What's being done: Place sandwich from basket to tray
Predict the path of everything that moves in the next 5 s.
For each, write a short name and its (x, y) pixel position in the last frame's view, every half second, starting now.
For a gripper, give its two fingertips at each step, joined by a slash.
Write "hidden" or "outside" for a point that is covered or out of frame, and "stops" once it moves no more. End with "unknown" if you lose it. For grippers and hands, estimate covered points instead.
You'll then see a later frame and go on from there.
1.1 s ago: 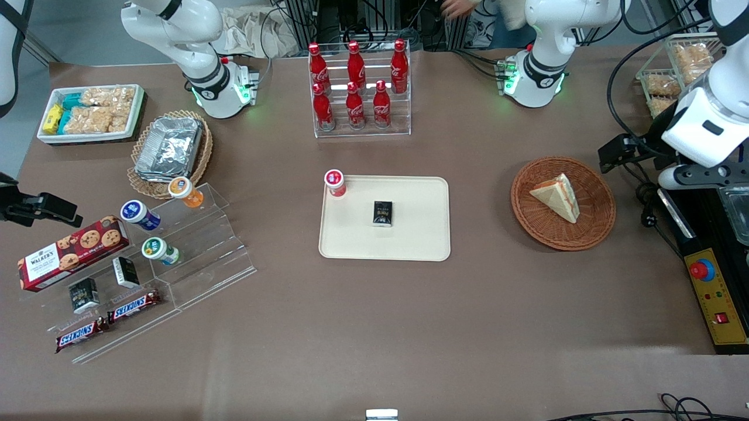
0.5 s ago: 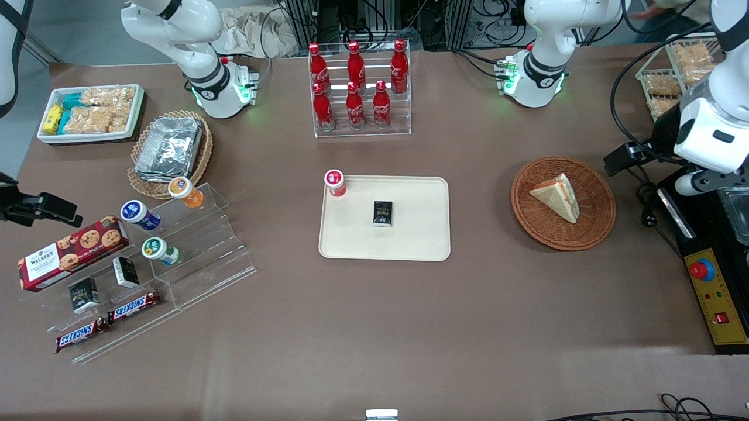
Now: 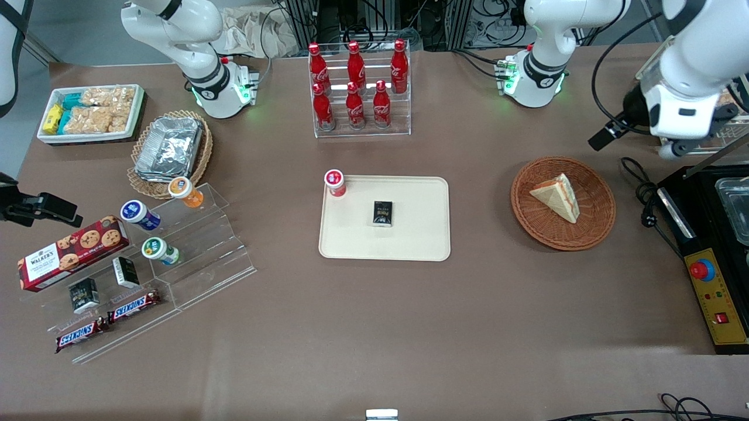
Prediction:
wrapped triangular sandwich: (558, 196) (558, 196) (558, 196) (558, 196) (560, 196) (568, 186) (567, 168) (544, 156) (472, 176) (437, 205) (434, 214)
gripper: (595, 147)/(628, 121) (594, 155)/(619, 128) (572, 187)/(591, 162) (554, 194)/(572, 171) (554, 200)/(565, 184) (559, 194)/(567, 186) (582, 150)/(592, 147) (535, 140)/(545, 141) (471, 161)/(480, 162) (435, 193)/(443, 194) (431, 206)/(439, 207)

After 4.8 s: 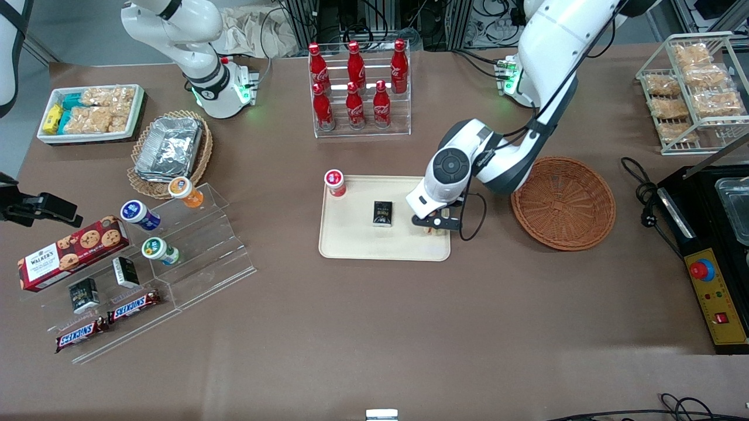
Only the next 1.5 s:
gripper: (432, 204)/(440, 205) (429, 206)/(441, 208) (434, 204)/(470, 206) (513, 206)/(558, 200)

